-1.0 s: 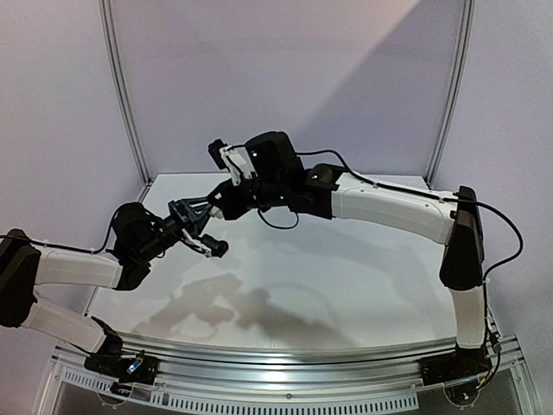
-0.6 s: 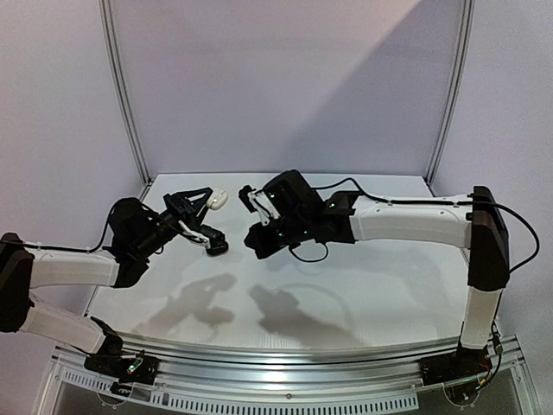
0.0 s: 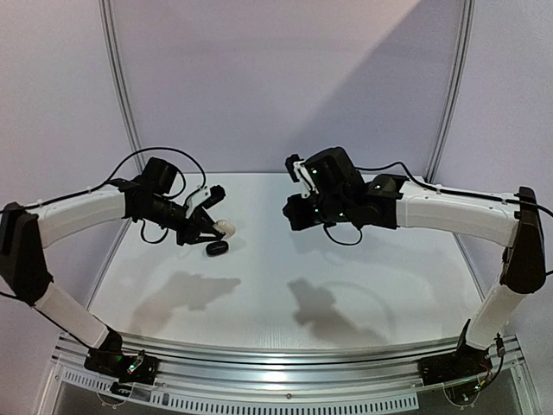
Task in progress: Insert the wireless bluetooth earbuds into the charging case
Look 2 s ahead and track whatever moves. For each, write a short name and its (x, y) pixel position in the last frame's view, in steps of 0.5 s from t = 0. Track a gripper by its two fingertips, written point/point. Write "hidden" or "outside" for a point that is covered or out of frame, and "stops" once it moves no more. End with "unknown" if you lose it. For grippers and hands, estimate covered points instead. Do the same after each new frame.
white earbud charging case: (225, 229) (199, 253) (200, 261) (205, 265) (205, 265)
robot's left gripper: (219, 231)/(220, 237) (189, 254)/(191, 250) (193, 272)/(197, 265) (178, 275)/(194, 256) (133, 219)/(158, 216)
robot's right gripper: (285, 211)/(287, 210) (304, 203)/(323, 203) (309, 202)/(332, 203) (326, 191)/(360, 198) (420, 209)/(446, 229)

